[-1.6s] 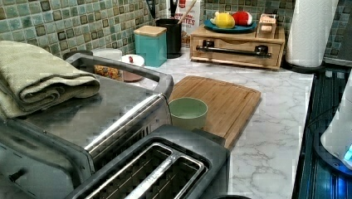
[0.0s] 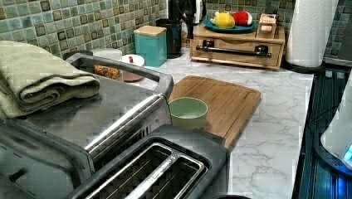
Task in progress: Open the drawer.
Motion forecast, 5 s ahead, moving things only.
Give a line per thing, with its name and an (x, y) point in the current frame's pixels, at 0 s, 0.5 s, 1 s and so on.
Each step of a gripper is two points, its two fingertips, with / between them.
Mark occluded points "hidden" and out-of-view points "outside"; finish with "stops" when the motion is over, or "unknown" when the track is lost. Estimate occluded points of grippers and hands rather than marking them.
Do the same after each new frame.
wooden drawer with black handle: (238, 46) (238, 46) (238, 46) (238, 46) (238, 46) (238, 46) (238, 46) (238, 46) (236, 50) (234, 54) (232, 58)
black robot gripper: (176, 42)/(190, 38) (188, 37)/(199, 31) (200, 37)/(208, 28) (210, 44)/(216, 34) (220, 54)/(225, 43) (224, 65)/(230, 55) (219, 65)/(226, 55) (217, 67)/(224, 56) (212, 73)/(220, 62) (207, 80)/(215, 69) (203, 84)/(212, 74)

